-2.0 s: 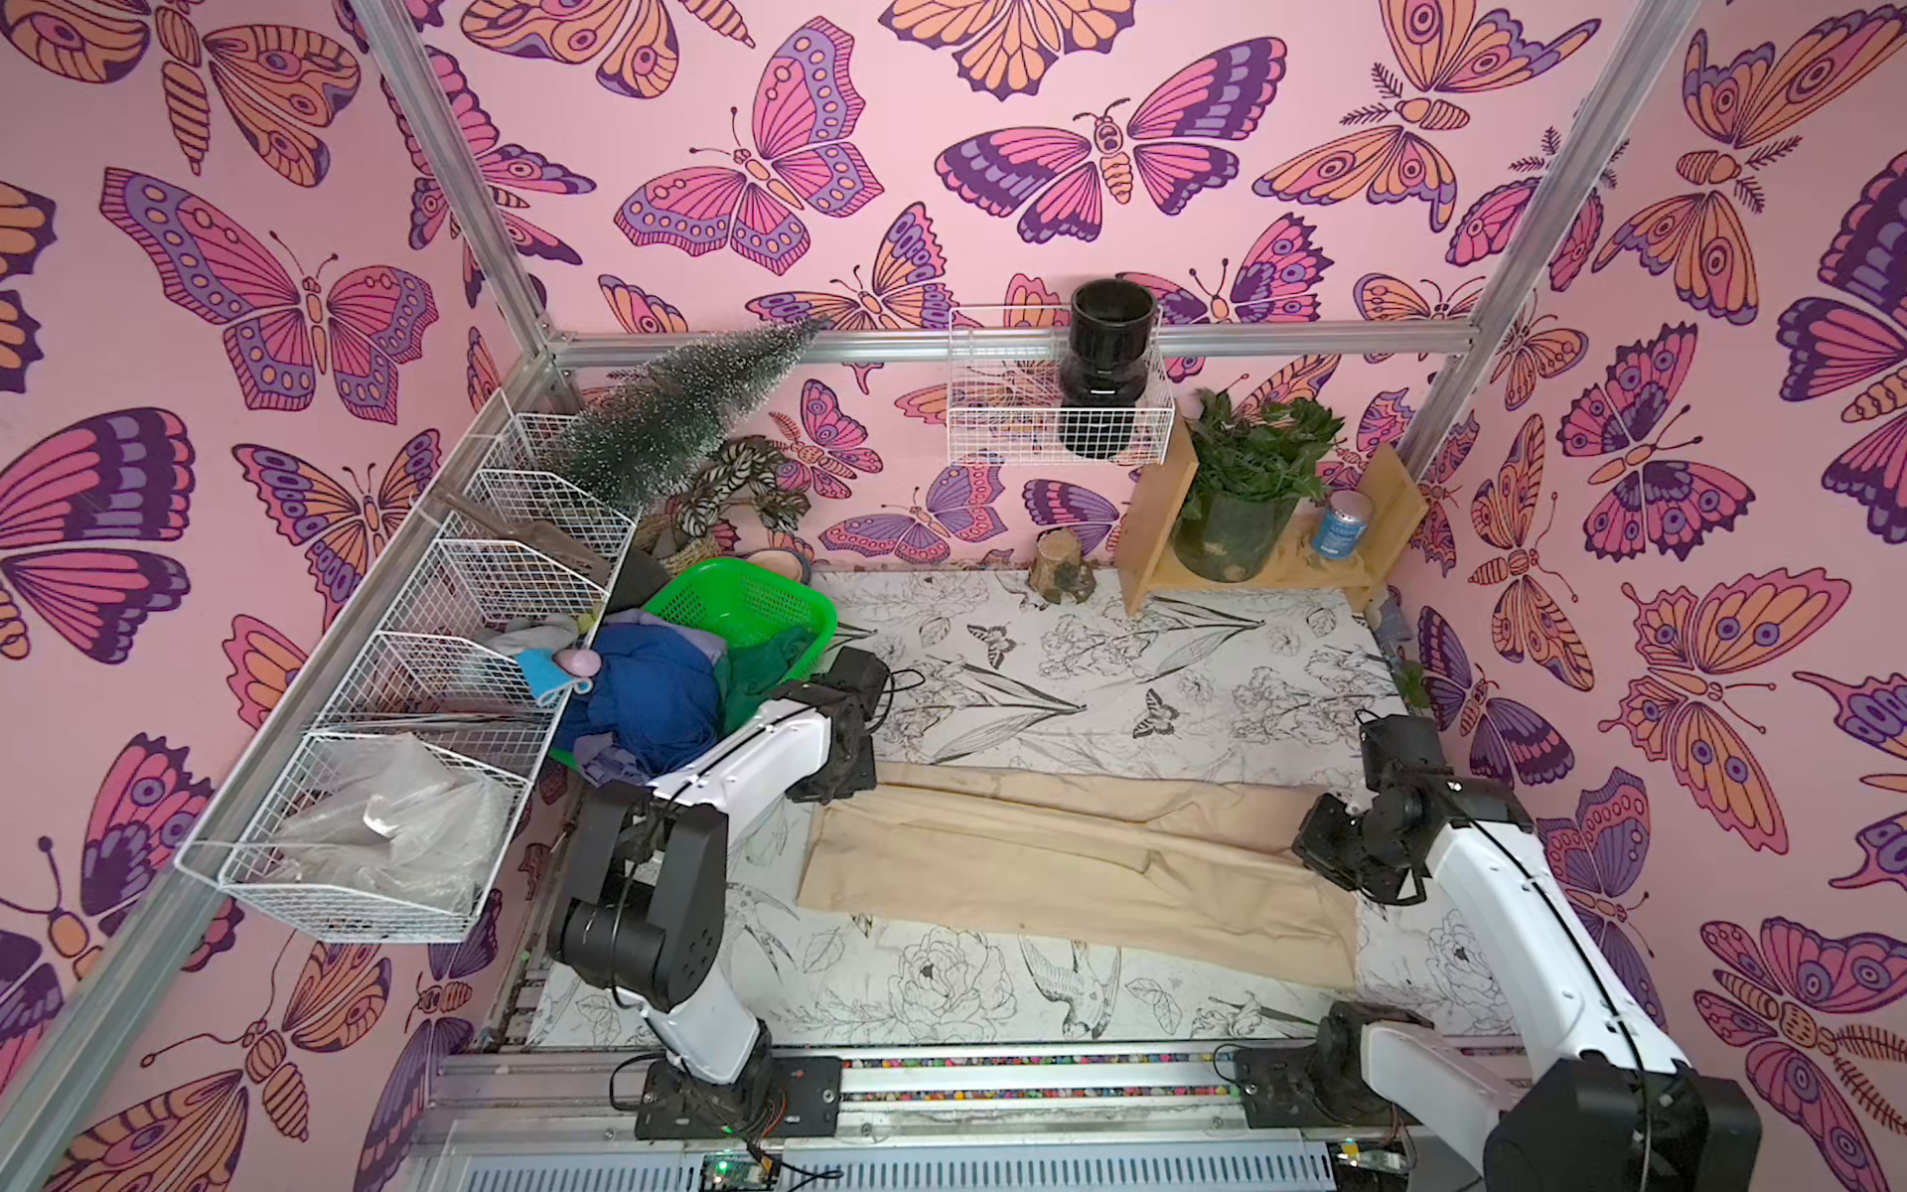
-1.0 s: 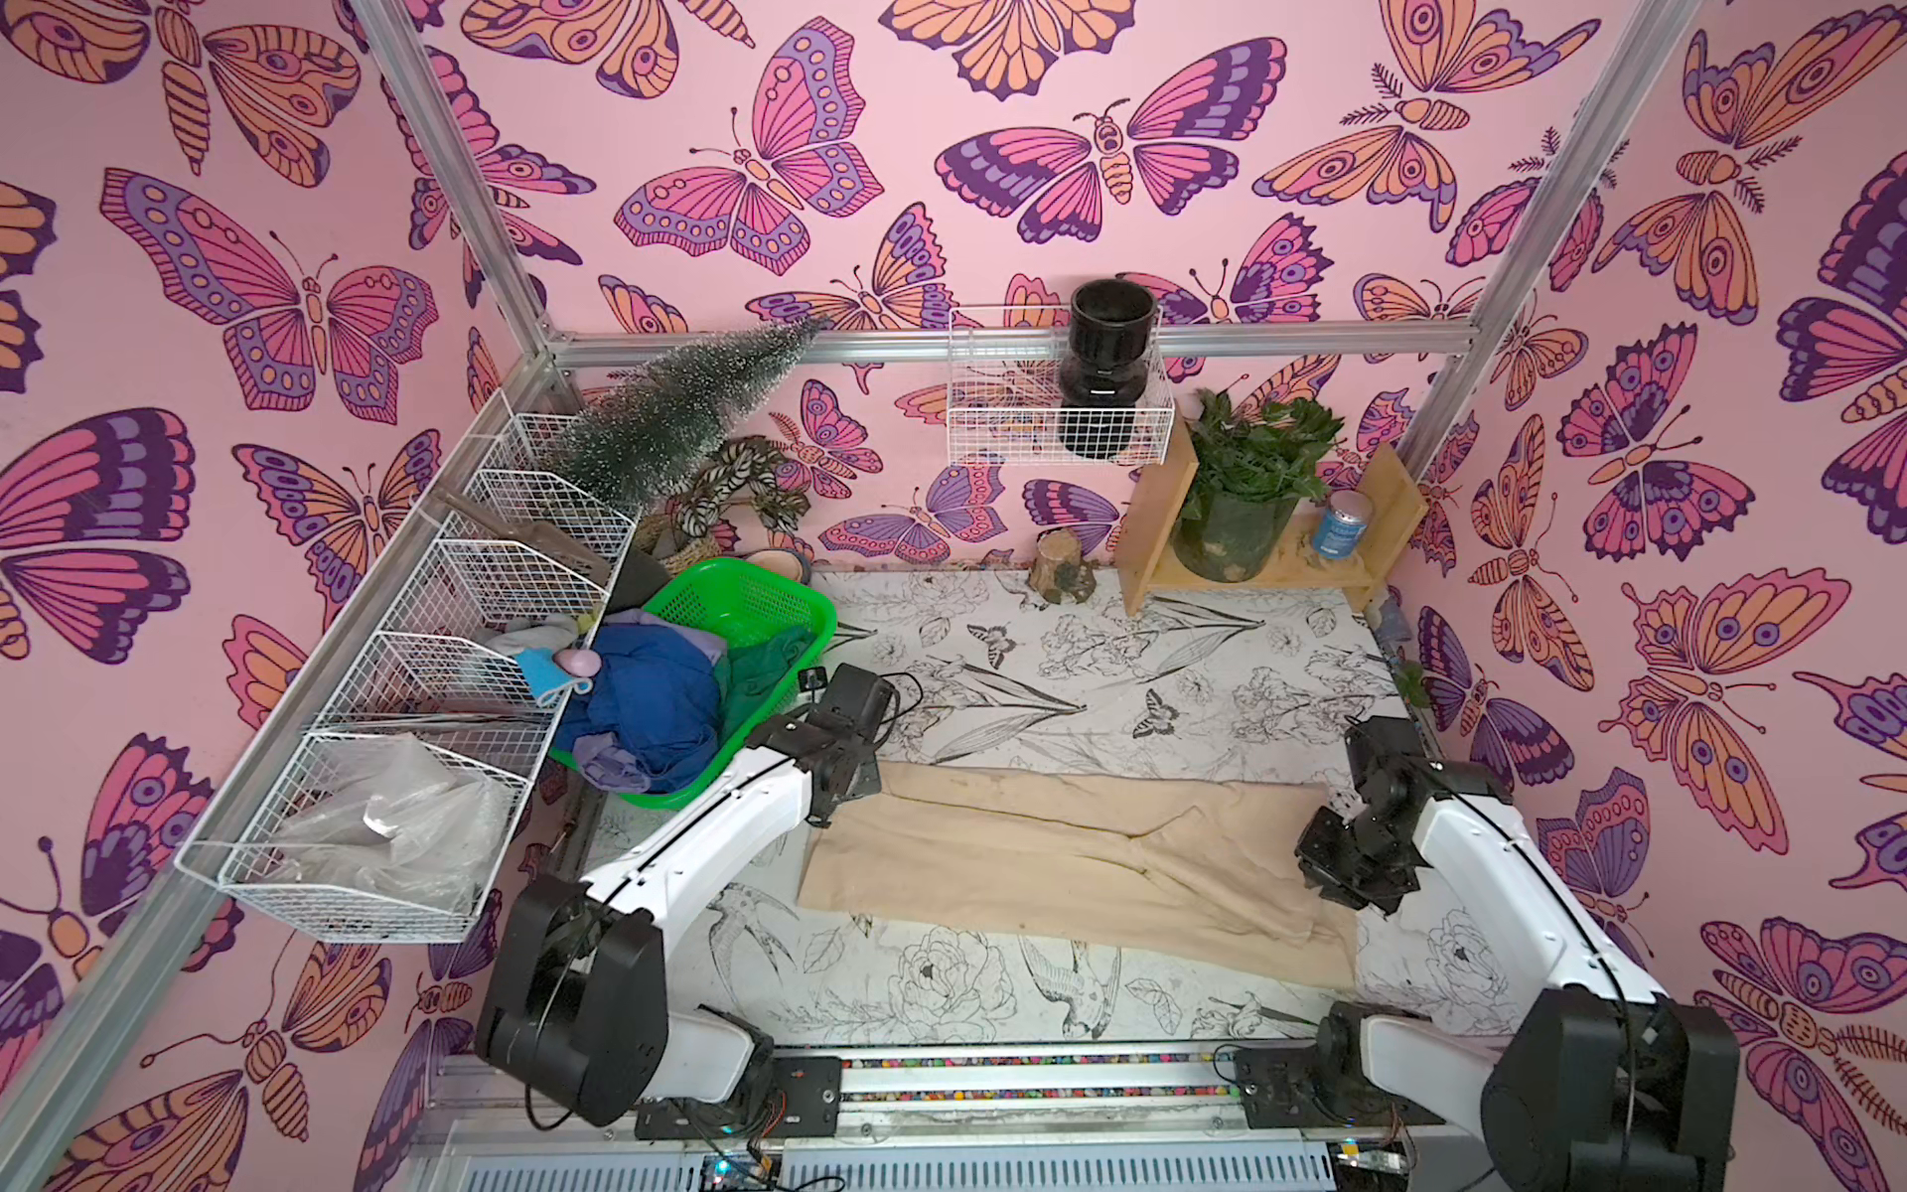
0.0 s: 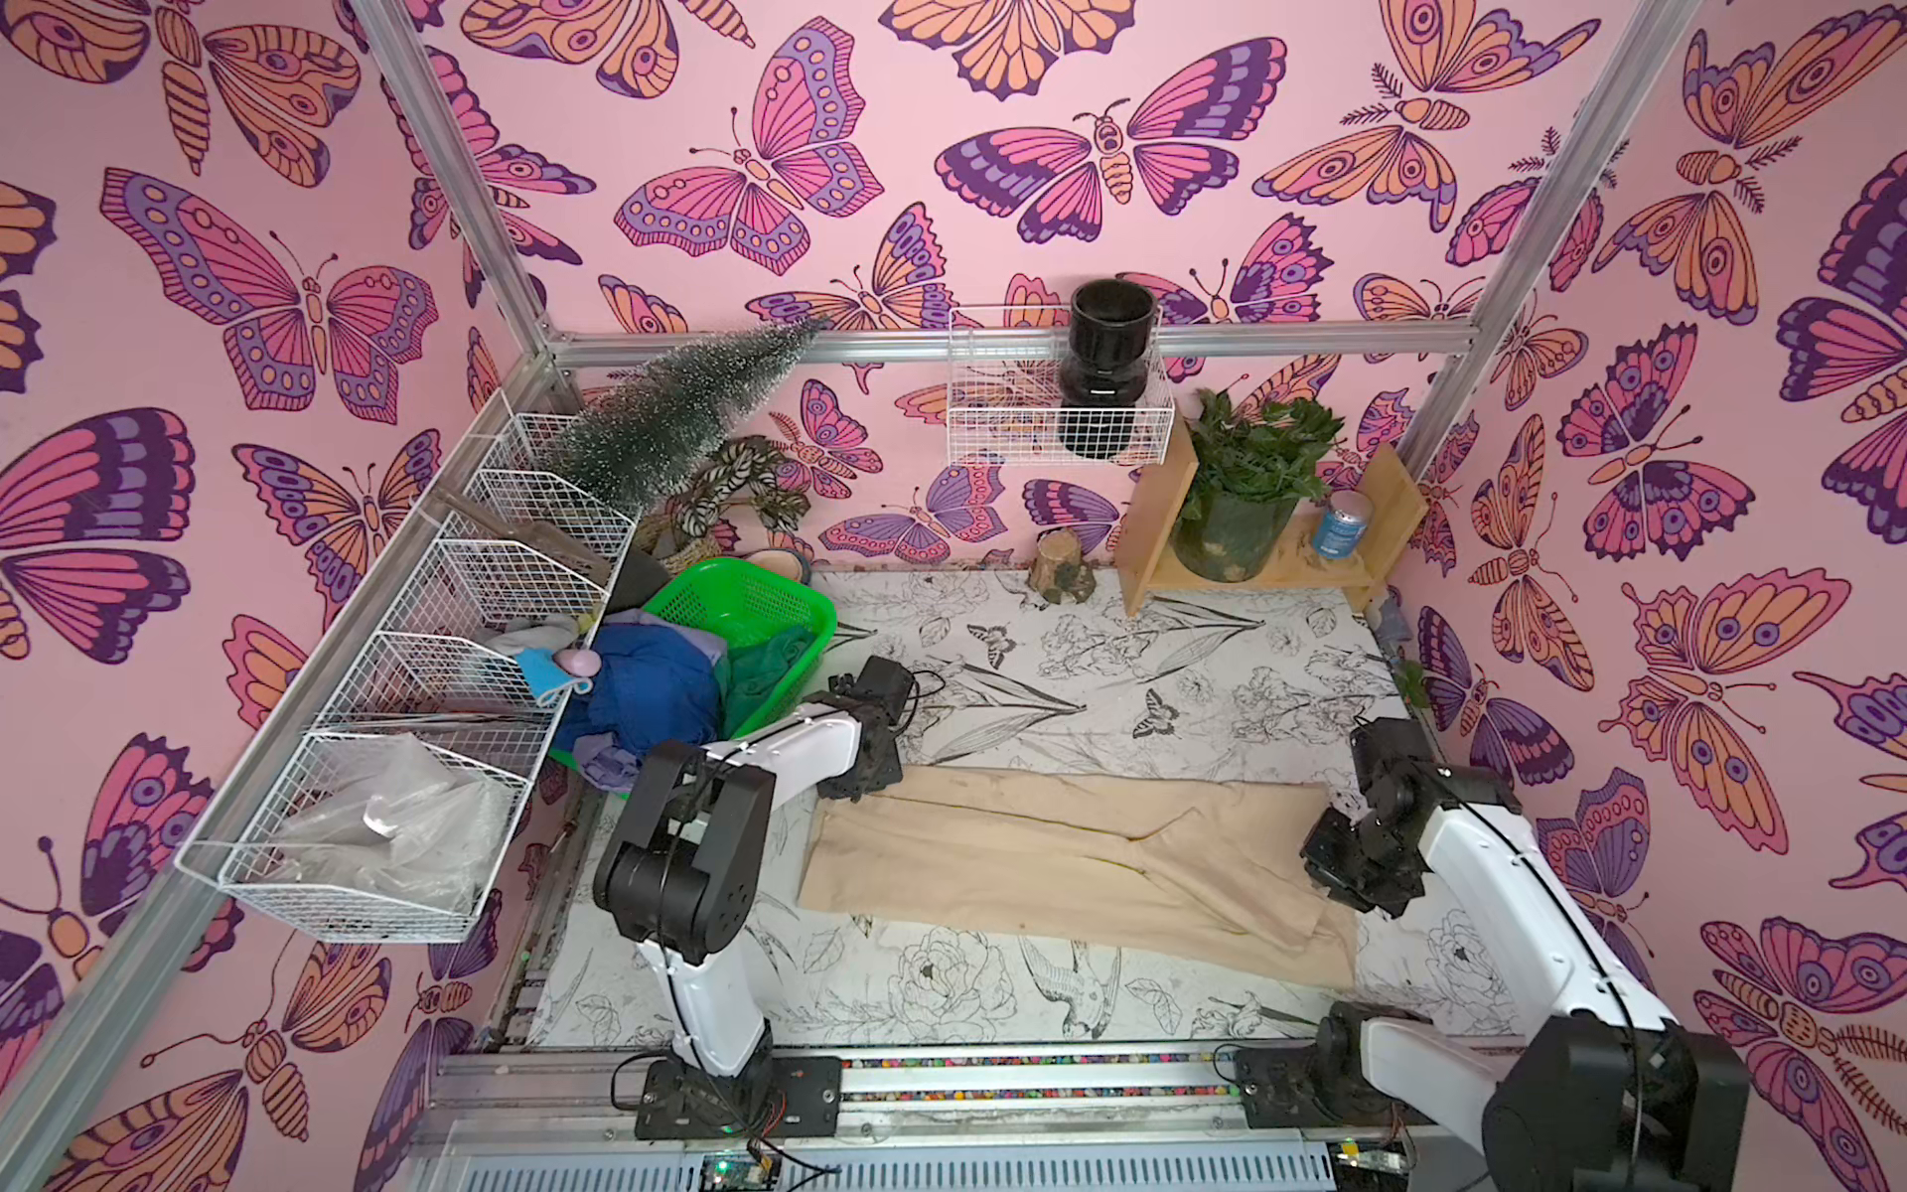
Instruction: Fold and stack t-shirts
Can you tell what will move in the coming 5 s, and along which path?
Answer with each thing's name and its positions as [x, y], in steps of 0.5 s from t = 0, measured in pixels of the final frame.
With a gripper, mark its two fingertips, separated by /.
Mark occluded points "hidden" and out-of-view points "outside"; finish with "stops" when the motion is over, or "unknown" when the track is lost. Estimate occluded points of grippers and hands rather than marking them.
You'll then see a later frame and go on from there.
beige t-shirt: [1085, 864] [1085, 864] [1085, 864] [1085, 864] [1085, 864] [1085, 864] [1085, 864] [1085, 864] [1079, 854] [1051, 803] [1041, 795]
robot's left gripper: [850, 779]/[862, 777] [832, 810]/[845, 807] [829, 882]/[841, 880] [835, 813]/[846, 810] [846, 838]/[858, 835] [847, 836]/[859, 834] [859, 834]/[871, 833] [861, 838]/[873, 836] [860, 832]/[872, 829] [840, 823]/[853, 820] [840, 822]/[853, 820]
robot's right gripper: [1314, 883]/[1329, 893] [1310, 886]/[1324, 896] [1305, 888]/[1319, 898] [1279, 825]/[1298, 840] [1185, 783]/[1205, 797] [1179, 827]/[1202, 838] [1175, 819]/[1187, 825] [1237, 861]/[1256, 868] [1243, 920]/[1251, 925] [1162, 751]/[1168, 754] [1112, 681]/[1118, 683]

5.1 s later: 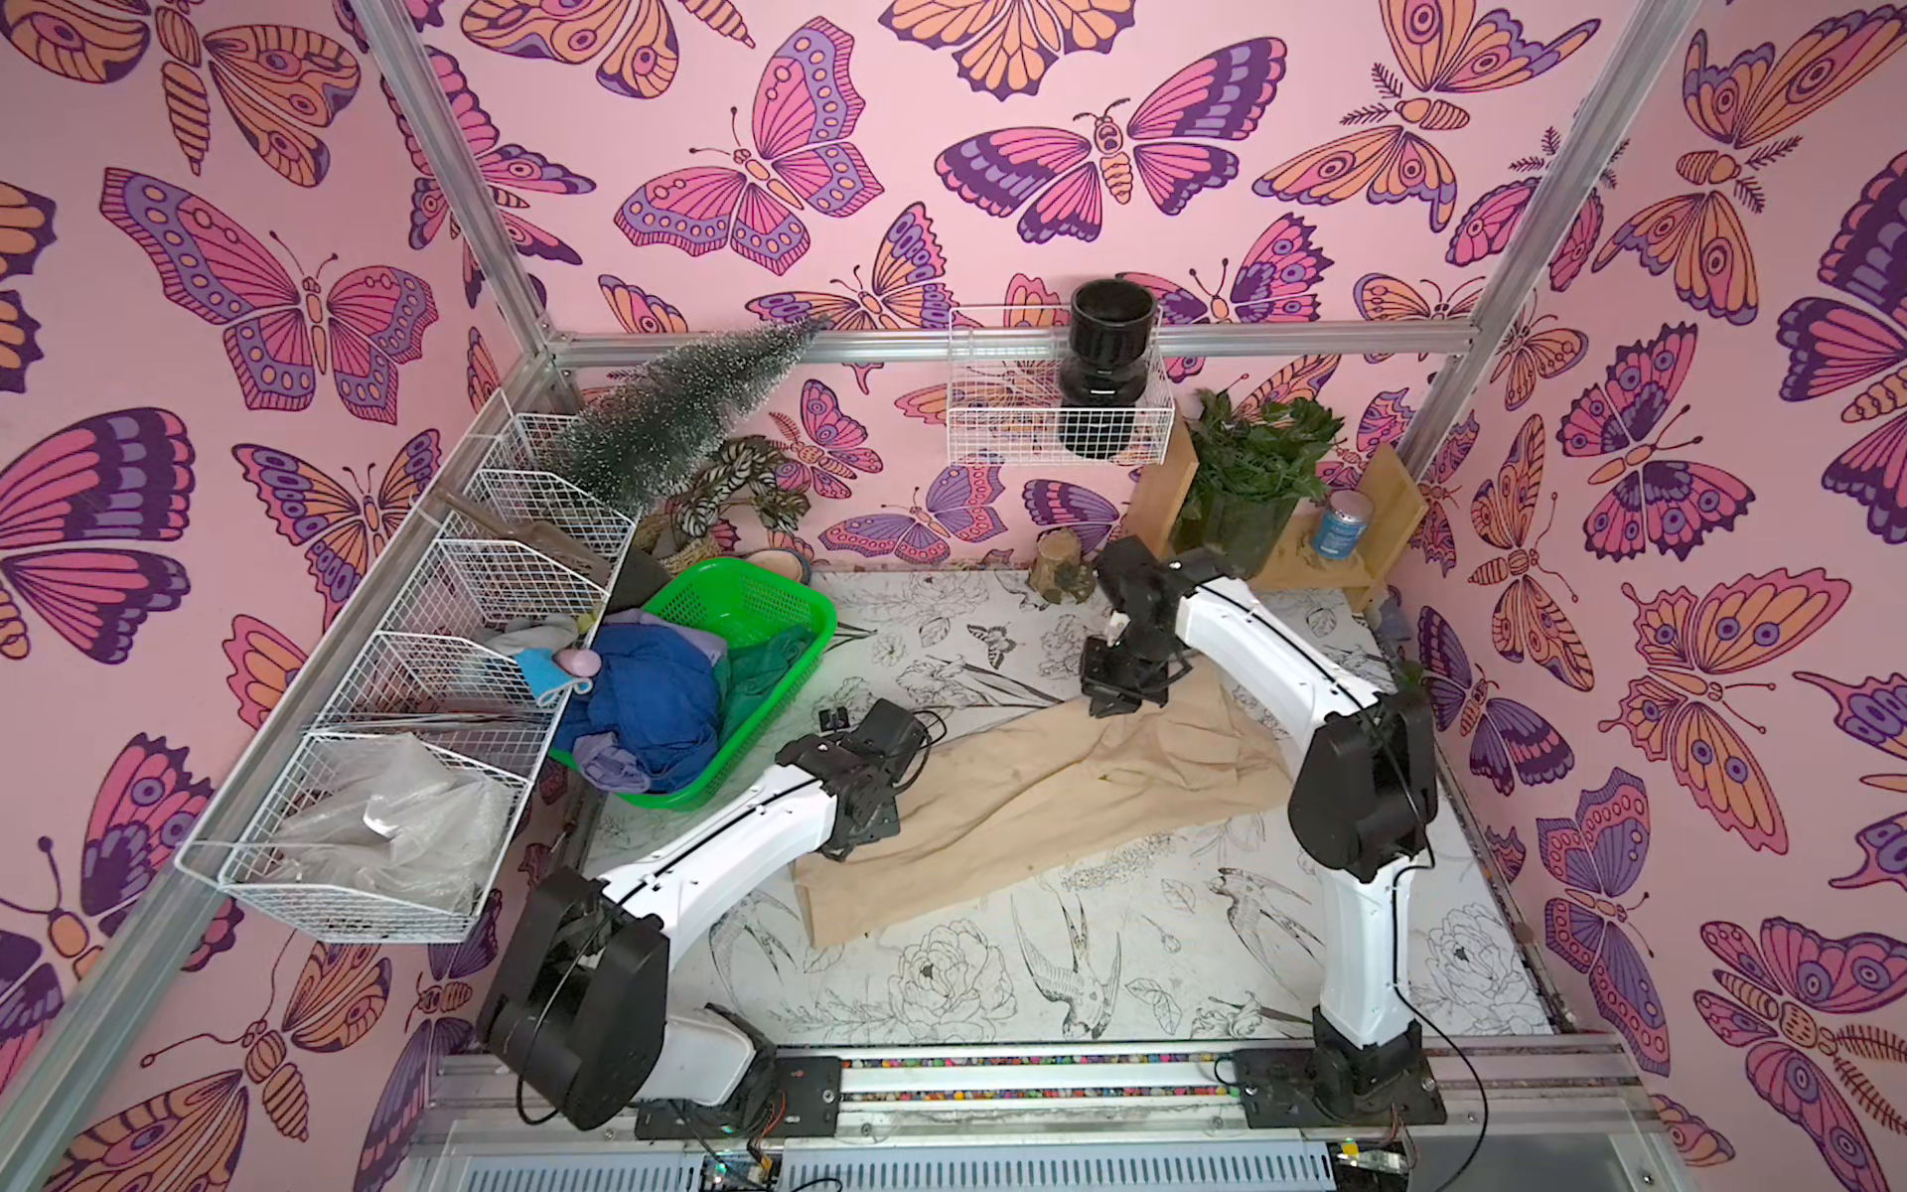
beige t-shirt: [1040, 796] [1035, 797] [1031, 799] [1031, 799] [1084, 845] [1137, 891] [1150, 906] [1150, 906] [1076, 811] stops
robot's left gripper: [840, 823]/[853, 820] [845, 826]/[858, 824] [844, 829]/[857, 827] [848, 825]/[861, 823] [825, 801]/[840, 798] [791, 786]/[805, 780] [799, 791]/[813, 785] [792, 799]/[806, 794] [780, 794]/[795, 788] [788, 801]/[803, 795] [827, 833]/[843, 829]
robot's right gripper: [1089, 712]/[1095, 713] [968, 762]/[974, 762] [1023, 850]/[1030, 849] [1034, 841]/[1040, 839] [966, 842]/[972, 842] [1135, 953]/[1143, 950] [1179, 818]/[1185, 818] [1197, 816]/[1200, 816] [1084, 683]/[1088, 685] [1088, 698]/[1107, 703] [1111, 975]/[1161, 975]

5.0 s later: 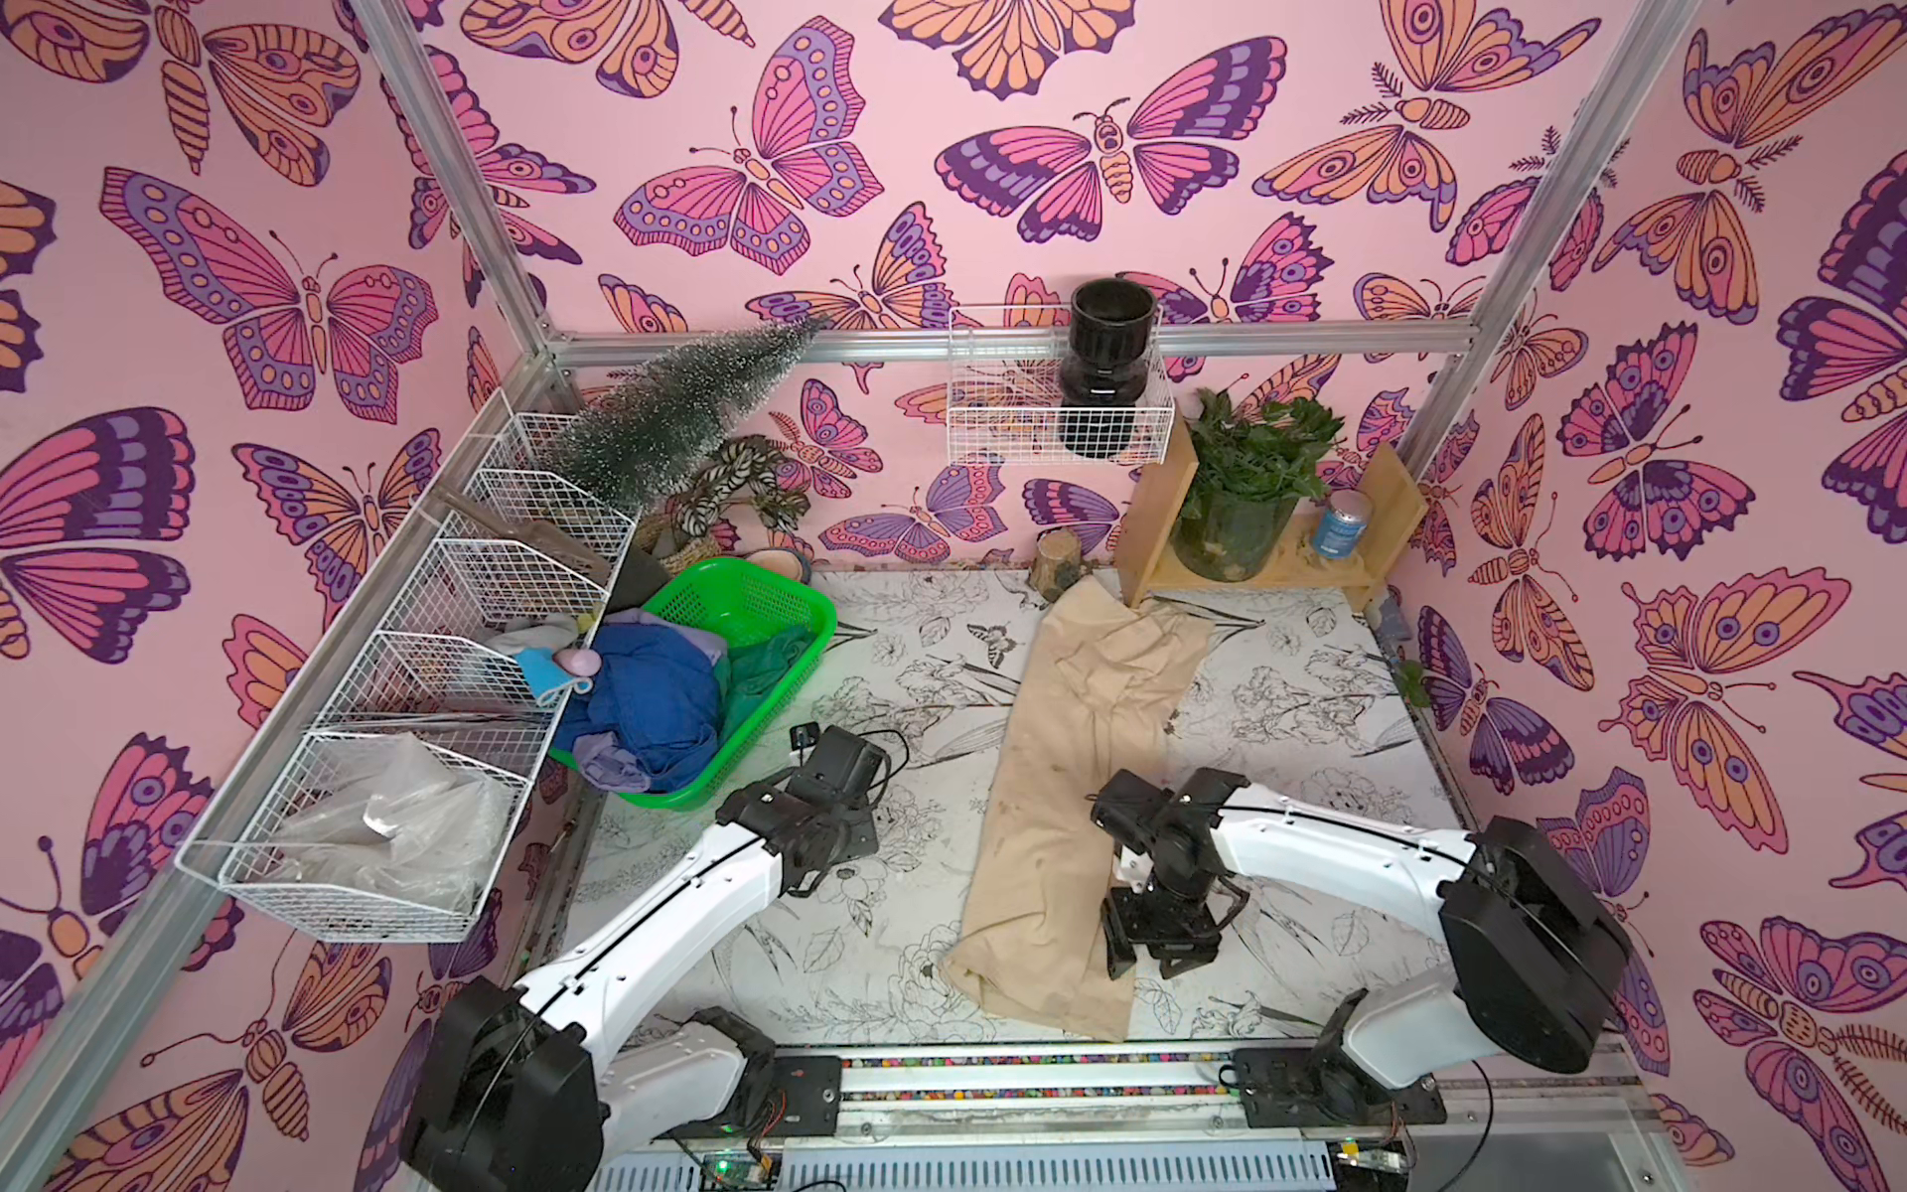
robot's left gripper: [827, 833]/[843, 829] [847, 857]/[863, 853] [852, 859]/[867, 856] [885, 925]/[913, 916] [916, 972]/[945, 954] [940, 956]/[966, 936] [968, 944]/[968, 944] stops
robot's right gripper: [1111, 975]/[1161, 975] [1079, 1029]/[1132, 1028] [1096, 1044]/[1097, 1044] [1088, 1044]/[1099, 1044] [1101, 1045]/[1118, 1045] [1128, 1046]/[1147, 1046] [1140, 1046]/[1158, 1047] [1142, 1031]/[1173, 1035] [1092, 978]/[1134, 982] [1109, 1008]/[1152, 1010] [1083, 991]/[1126, 993]

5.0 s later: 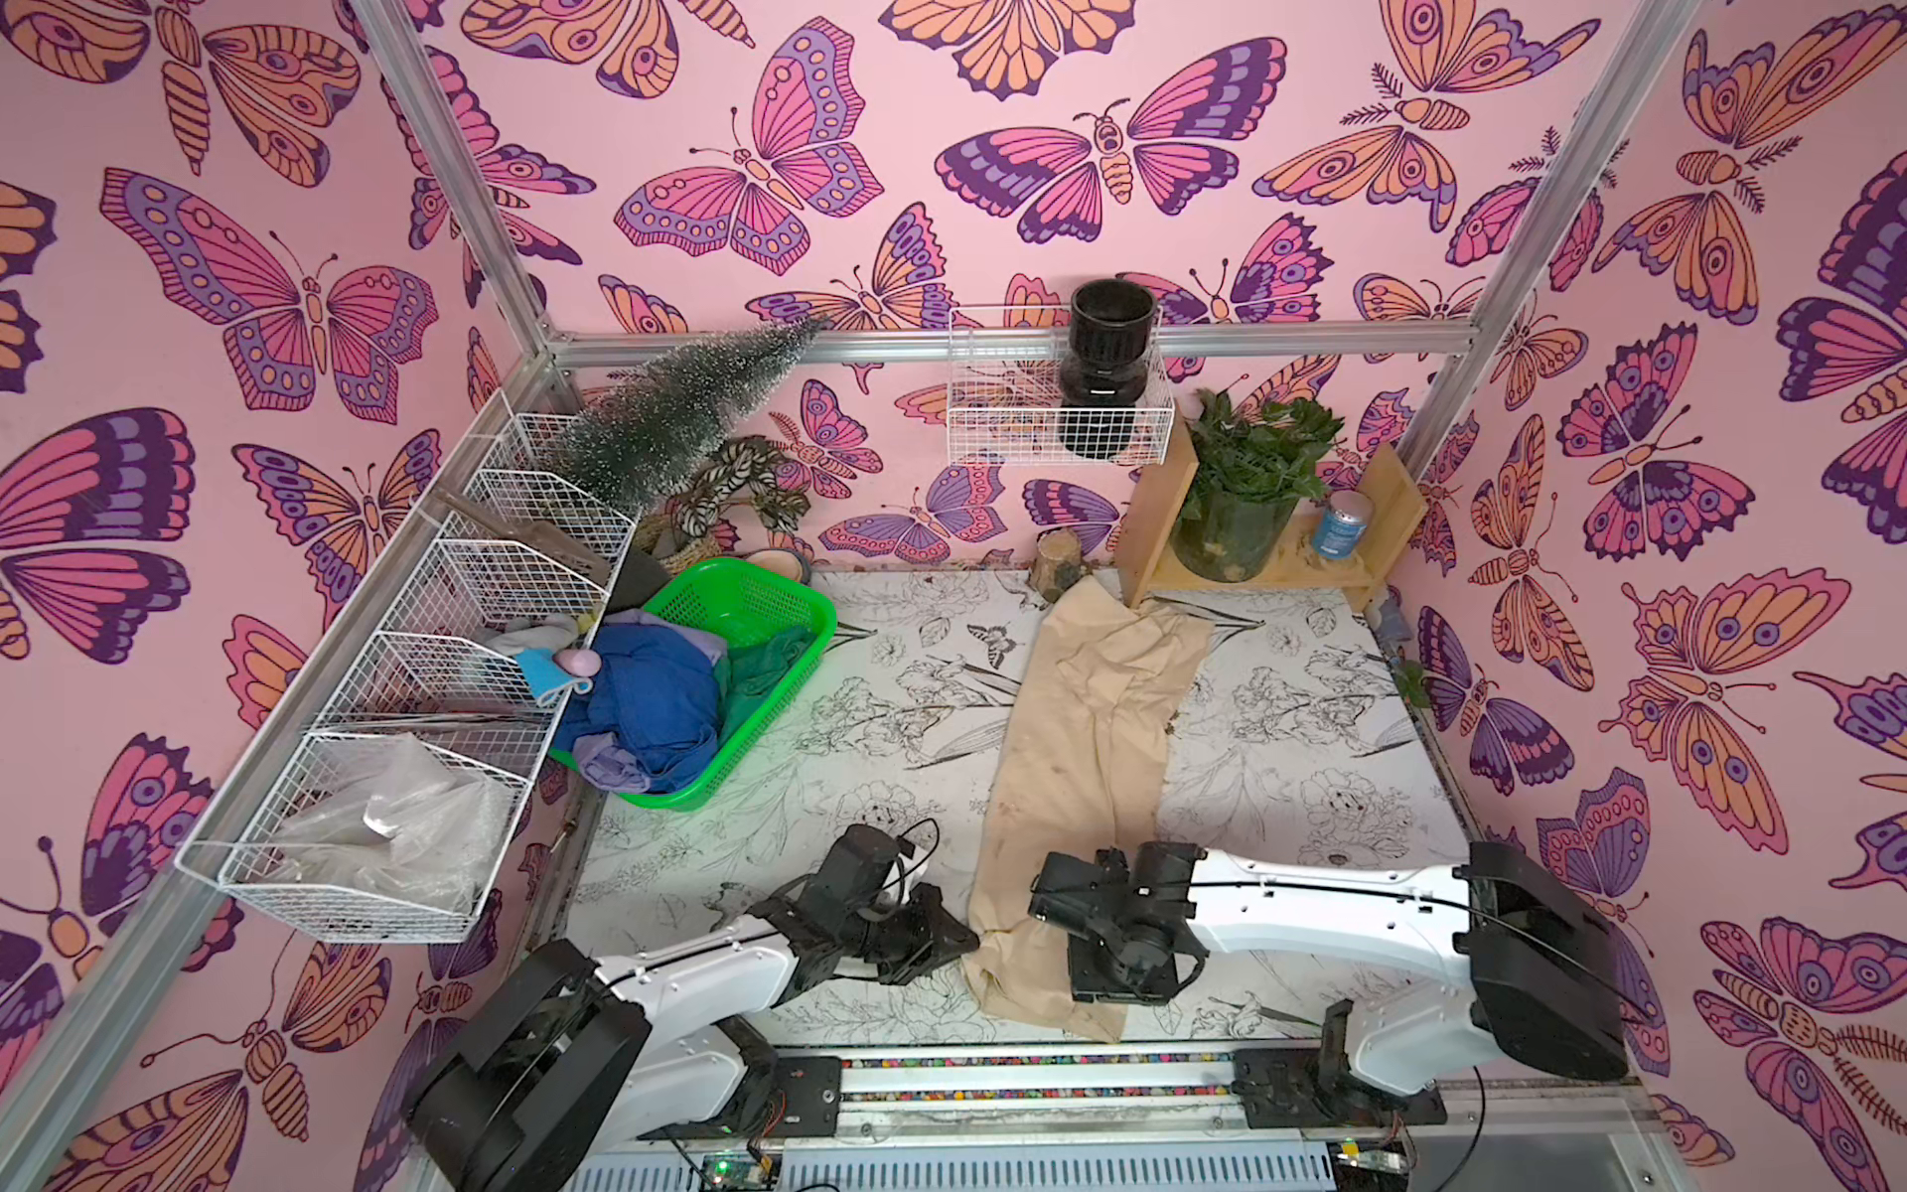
beige t-shirt: [1082, 808] [1083, 808] [1086, 808] [1095, 791] [1104, 752] [1109, 739] [1105, 730] stops
robot's left gripper: [974, 944]/[975, 943] [972, 947]/[973, 946] [965, 946]/[966, 945] [987, 915]/[988, 914] [1050, 826]/[1051, 825] [1063, 778]/[1064, 777] [1047, 746]/[1048, 745] [1058, 704]/[1059, 703] [1035, 715]/[1036, 714] [1009, 694]/[1013, 693] [1009, 717]/[1022, 714]
robot's right gripper: [1083, 991]/[1126, 993] [1093, 1012]/[1130, 1013] [1109, 1024]/[1111, 1024] [1128, 996]/[1130, 996] [1191, 883]/[1193, 883] [1179, 836]/[1181, 837] [1171, 802]/[1173, 802] [1170, 775]/[1171, 776] [1160, 741]/[1174, 744] [1176, 740]/[1197, 744] [1160, 736]/[1185, 741]

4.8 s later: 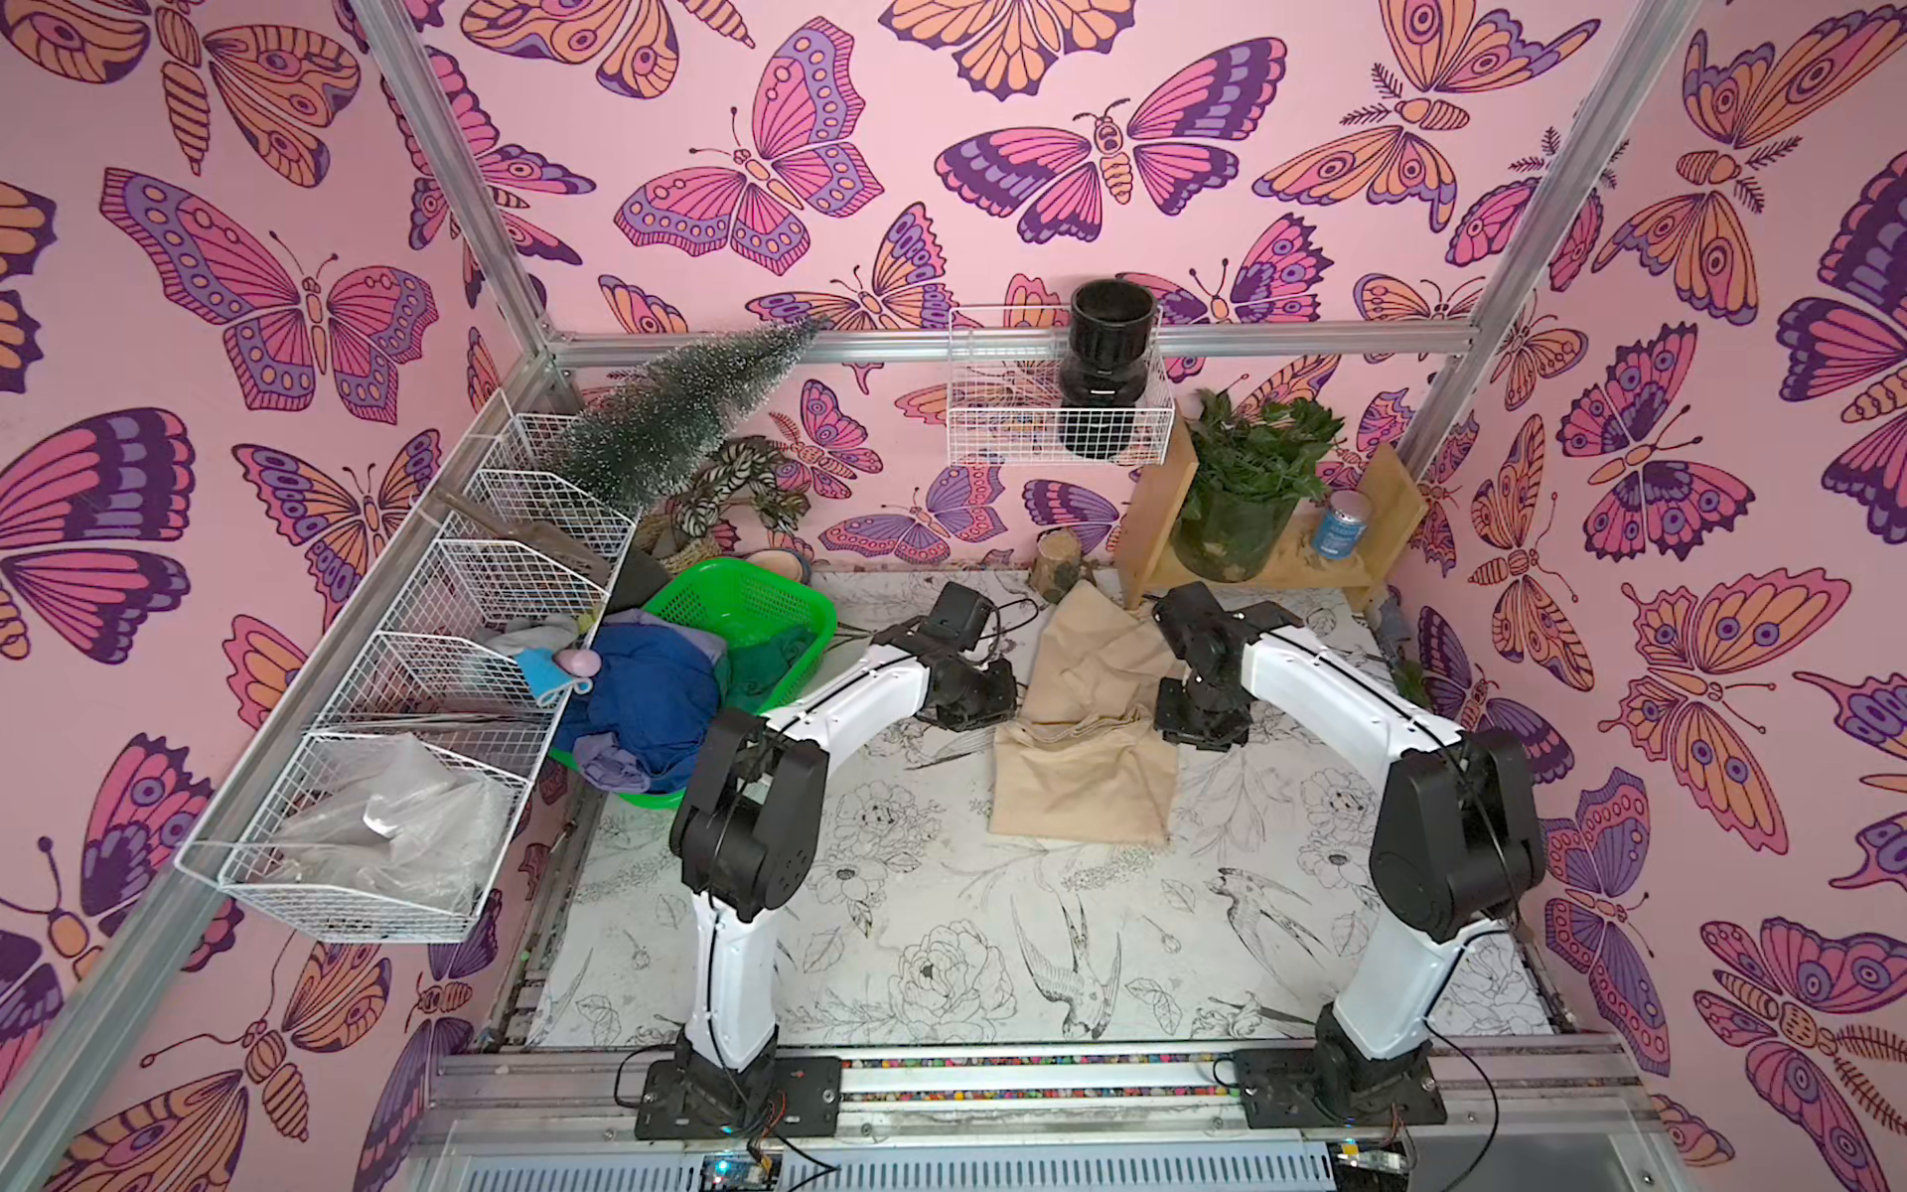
robot's left gripper: [1010, 715]/[1017, 713] [1011, 710]/[1035, 703] [991, 661]/[1017, 655] [968, 722]/[993, 714] [962, 717]/[988, 709] [962, 718]/[987, 709] [979, 736]/[1004, 727] [978, 737]/[1007, 728] [1018, 717]/[1046, 710] [1027, 723]/[1056, 717] [1041, 726]/[1045, 726]
robot's right gripper: [1174, 741]/[1197, 745] [1154, 734]/[1180, 740] [1128, 710]/[1159, 718] [1102, 698]/[1132, 707] [1103, 708]/[1122, 713] [1139, 713]/[1141, 713] [1187, 745]/[1190, 745] [1163, 742]/[1191, 748] [1197, 748]/[1229, 755] [1223, 767]/[1255, 775] [1239, 782]/[1267, 791]

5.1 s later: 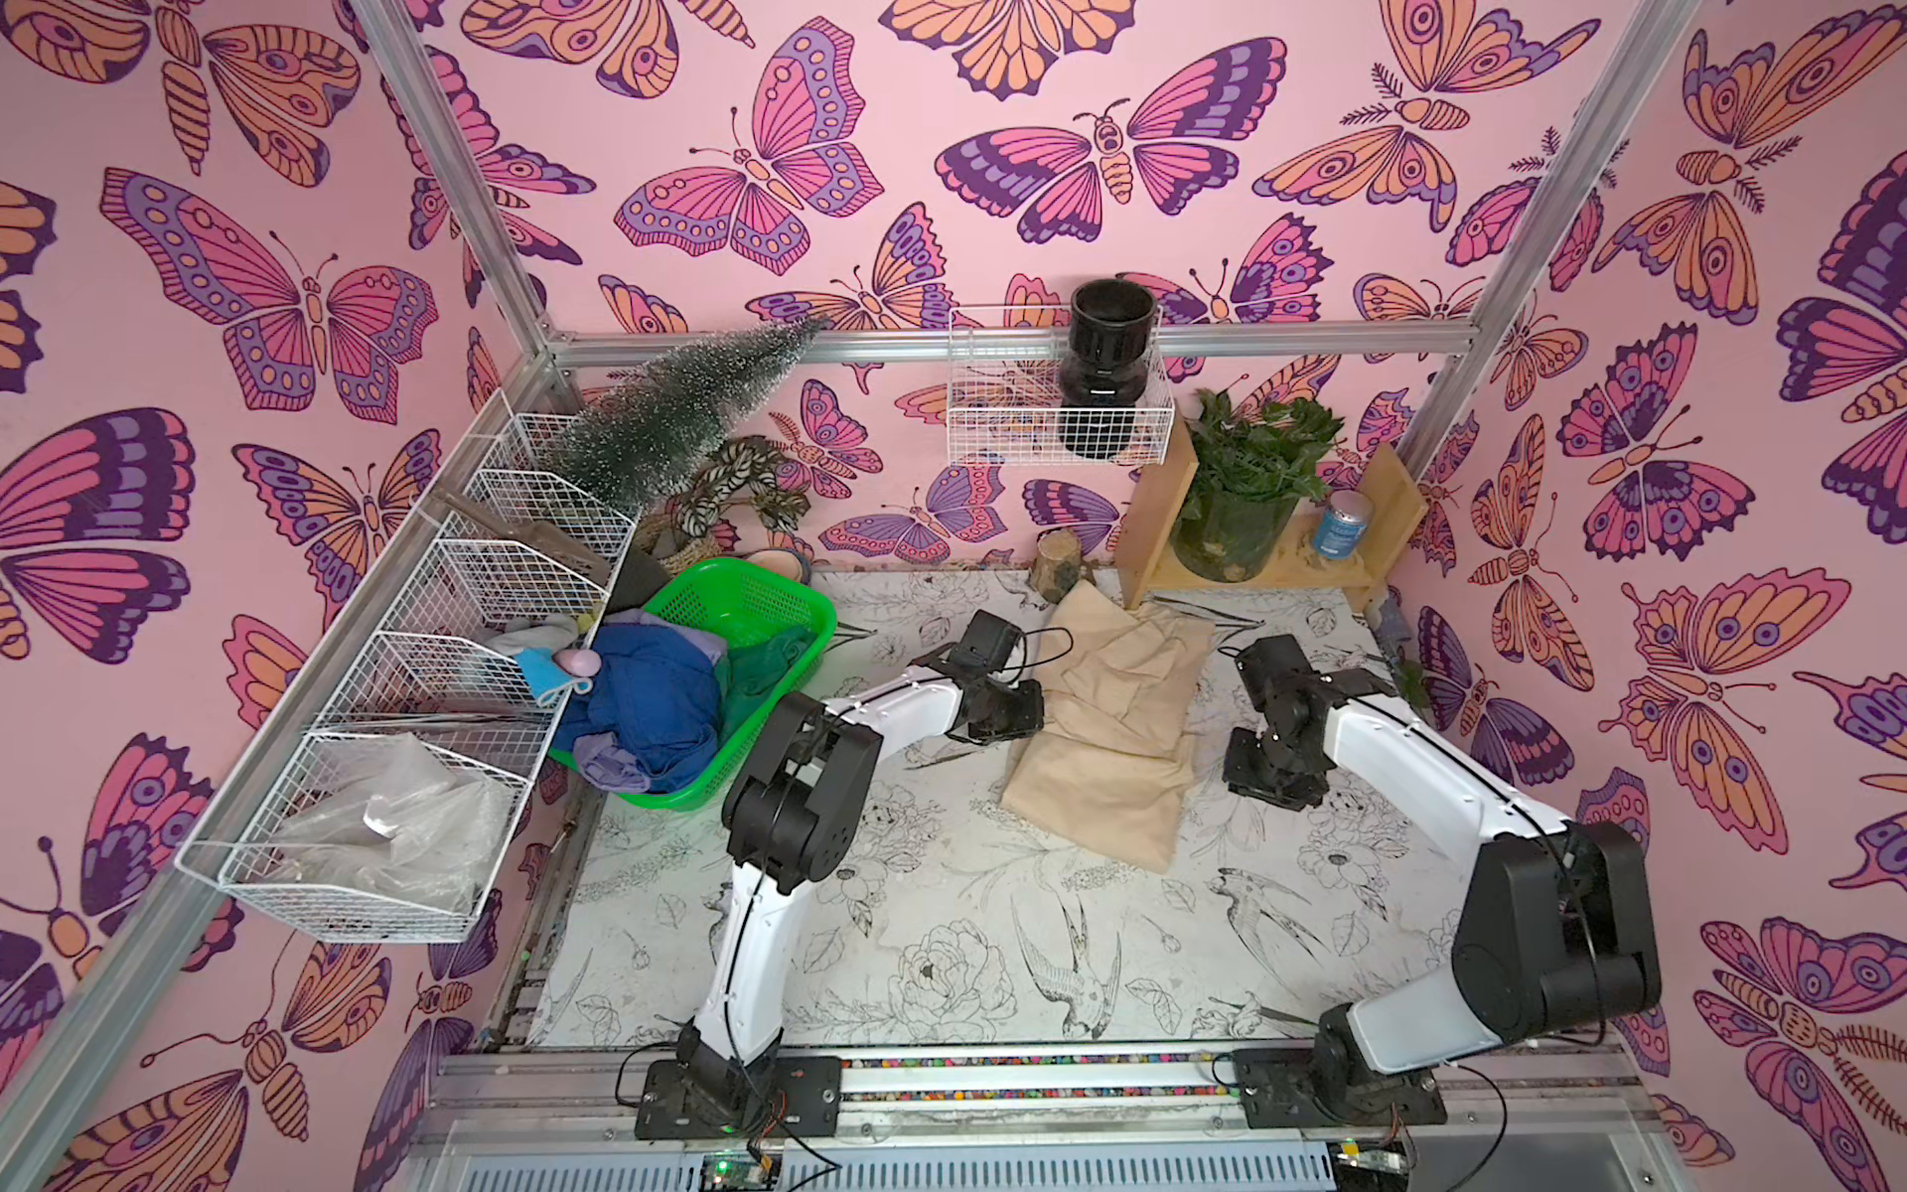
robot's left gripper: [1042, 725]/[1046, 725] [1053, 699]/[1058, 699] [998, 724]/[1022, 720] [1003, 752]/[1031, 749] [981, 840]/[1011, 833] [1011, 820]/[1041, 810] [1014, 799]/[1015, 799] stops
robot's right gripper: [1239, 790]/[1267, 798] [1231, 807]/[1258, 816] [1226, 810]/[1259, 821] [1217, 828]/[1252, 842] [1208, 827]/[1251, 846] [1208, 829]/[1253, 849] [1201, 825]/[1244, 848] [1121, 798]/[1160, 821] [1116, 839]/[1155, 862] [1127, 851]/[1129, 852] [1135, 855]/[1136, 856]

